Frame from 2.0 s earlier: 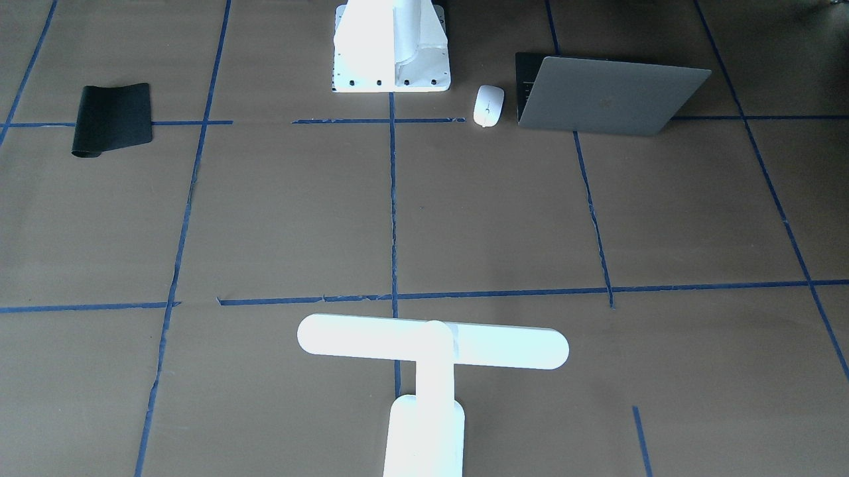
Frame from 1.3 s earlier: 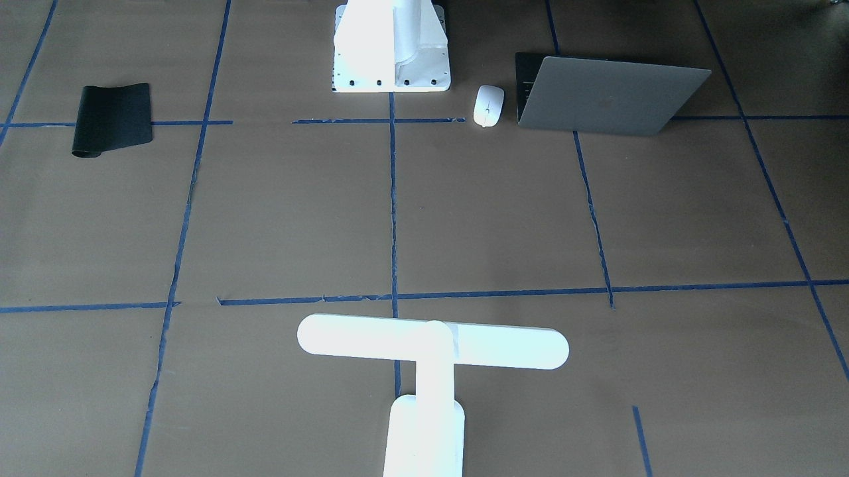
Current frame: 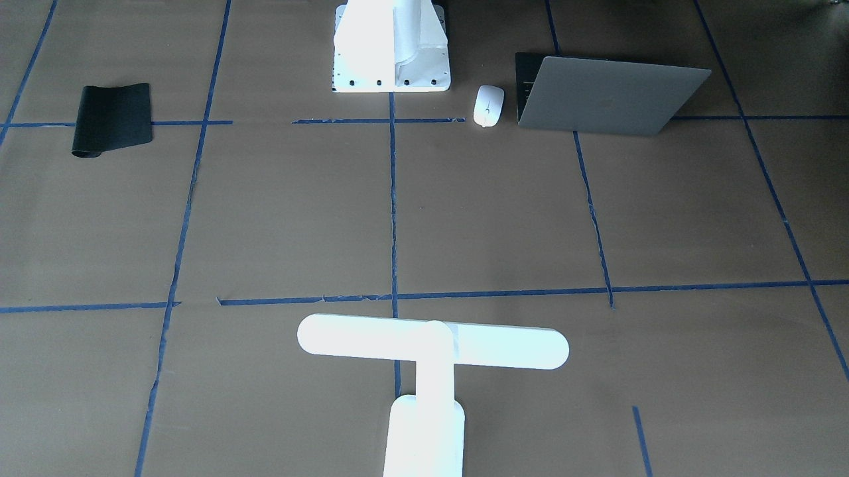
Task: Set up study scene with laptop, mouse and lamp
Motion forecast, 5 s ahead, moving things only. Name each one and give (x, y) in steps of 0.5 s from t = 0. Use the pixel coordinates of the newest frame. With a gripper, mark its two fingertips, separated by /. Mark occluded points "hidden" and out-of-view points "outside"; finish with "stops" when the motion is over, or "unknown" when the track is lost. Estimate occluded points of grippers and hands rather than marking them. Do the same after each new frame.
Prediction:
grey laptop: (606, 94) (606, 94) (606, 94) (606, 94) (606, 94) (606, 94) (606, 94) (606, 94) (606, 94) (610, 96) (625, 103)
robot's left gripper: outside outside (812, 46)/(774, 67) (740, 23)/(718, 54) (665, 35)/(657, 73) (638, 40)/(636, 78) (621, 41)/(619, 78) (612, 39)/(612, 77) (611, 46)/(610, 83) (607, 50)/(605, 84) (607, 69)/(607, 75)

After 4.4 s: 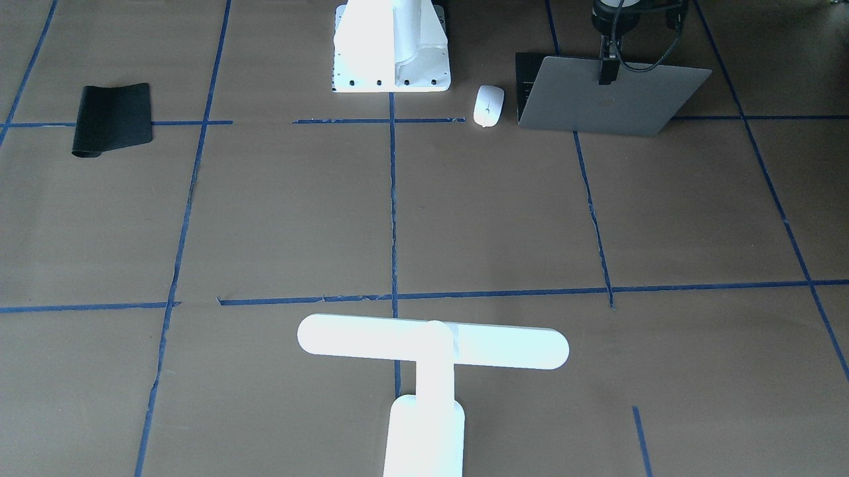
grey laptop: (606, 94) (621, 101) (636, 108) (643, 129) (631, 180) (603, 226) (532, 257) (488, 255) (445, 251) (413, 248) (412, 250)
robot's left gripper: (607, 48)/(605, 84) (606, 64)/(605, 78) (625, 80)/(625, 83) (657, 105)/(658, 107) (657, 165)/(658, 167) (618, 210)/(619, 213) (538, 246)/(539, 249) (461, 249)/(462, 252) (419, 238)/(420, 241) (402, 246)/(403, 249) (401, 250)/(402, 252)

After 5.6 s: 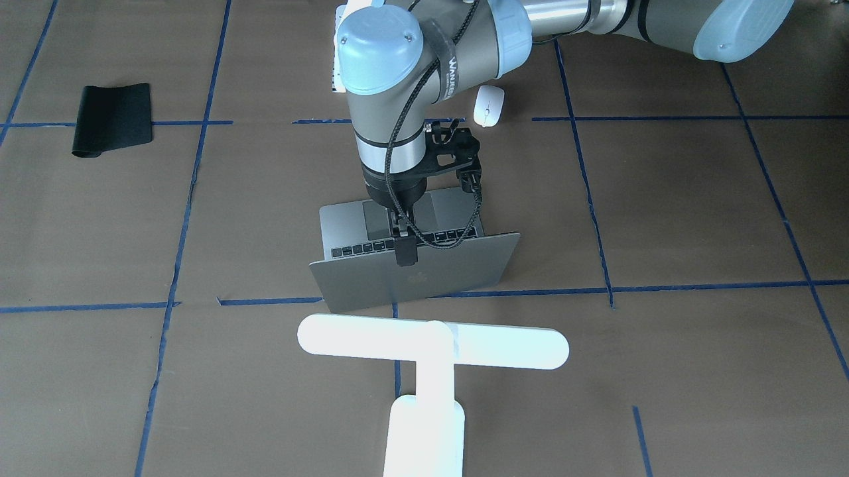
robot's left gripper: (401, 224)/(407, 261) (448, 165)/(445, 209) (506, 115)/(486, 149) (520, 87)/(485, 111) (531, 70)/(489, 86) (530, 66)/(488, 81) (524, 63)/(483, 78) (519, 58)/(478, 72) stops
robot's right gripper: outside outside outside outside (66, 159)/(24, 160) (90, 136)/(49, 139) (94, 119)/(53, 121) (98, 115)/(57, 117) (103, 112)/(64, 115) (94, 117)/(84, 117) (98, 117)/(97, 117)

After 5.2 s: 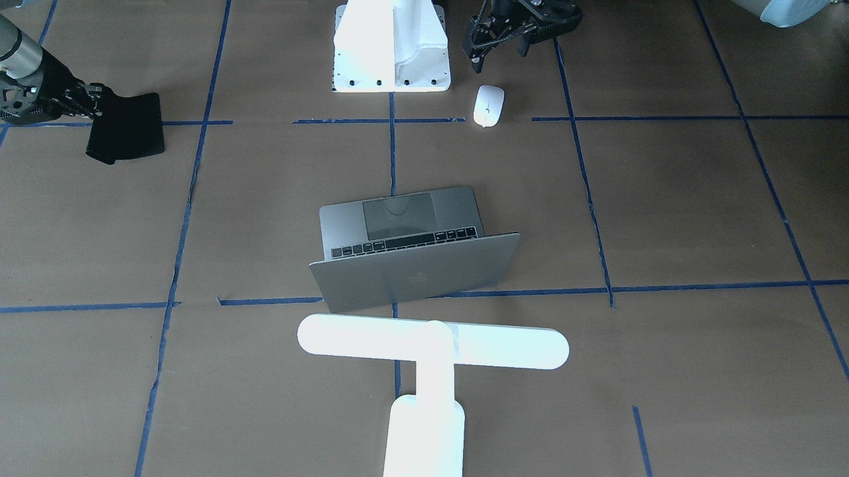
black mouse pad: (126, 126) (165, 151) (205, 175) (242, 217) (267, 254) (265, 256) stops
robot's left gripper: (519, 57)/(478, 72) (520, 58)/(479, 73) (522, 60)/(480, 75) (524, 61)/(483, 77) (526, 63)/(485, 79) (530, 64)/(489, 80) (535, 66)/(492, 80) (530, 75)/(487, 79) (518, 96)/(478, 95) (515, 98)/(476, 98) (512, 100)/(473, 99)
robot's right gripper: (108, 119)/(107, 119) (150, 141)/(149, 141) (200, 165)/(200, 166) (243, 219)/(242, 220) (245, 242)/(244, 243) (253, 237)/(225, 247) (232, 237)/(189, 247) (197, 220)/(146, 223) (128, 216)/(69, 221) (98, 218)/(36, 224) (94, 218)/(31, 224)

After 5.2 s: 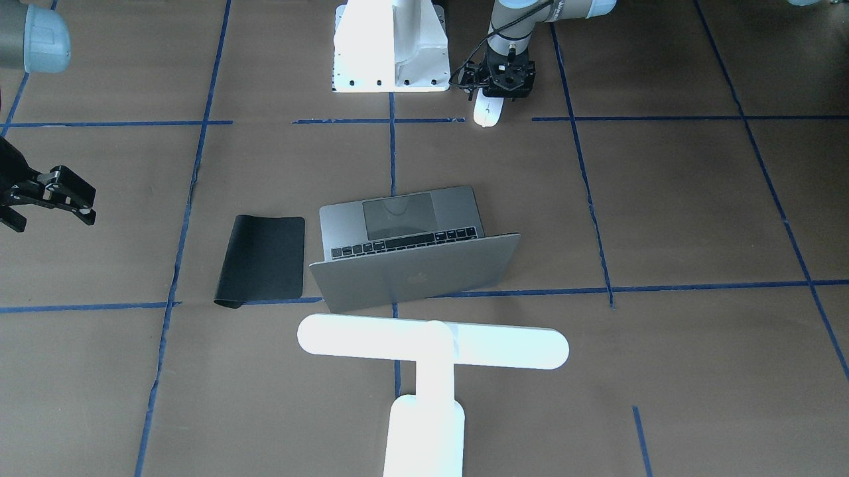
white computer mouse: (488, 106) (488, 106) (487, 107) (484, 110) (439, 127) (371, 152) (302, 176) (282, 203) (269, 226) (268, 237) (267, 247)
robot's left gripper: (509, 103)/(470, 102) (508, 106)/(470, 106) (500, 106)/(475, 106) (499, 105)/(472, 104) (467, 131)/(439, 128) (400, 155)/(370, 152) (322, 175)/(288, 174) (293, 213)/(259, 212) (289, 238)/(254, 237) (287, 248)/(252, 247) (284, 248)/(250, 247)
robot's right gripper: (93, 219)/(30, 225) (92, 219)/(29, 225) (94, 219)/(31, 225) (86, 219)/(23, 225) (53, 207)/outside outside outside outside stops

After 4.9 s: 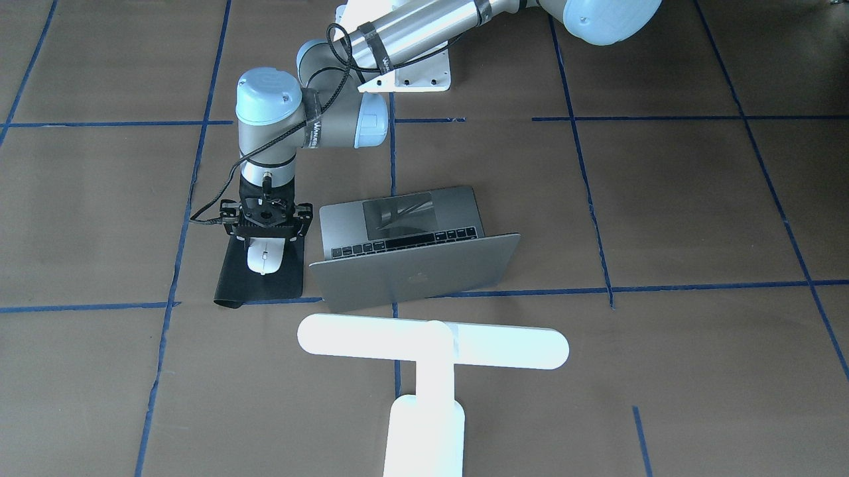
robot's left gripper: (285, 248)/(250, 247) (285, 247)/(245, 246) (286, 243)/(234, 242) (297, 230)/(245, 230) (356, 193)/(307, 191) (441, 176)/(393, 174) (545, 173)/(494, 169) (640, 175)/(589, 171) (758, 173)/(705, 167) outside/(802, 151) outside

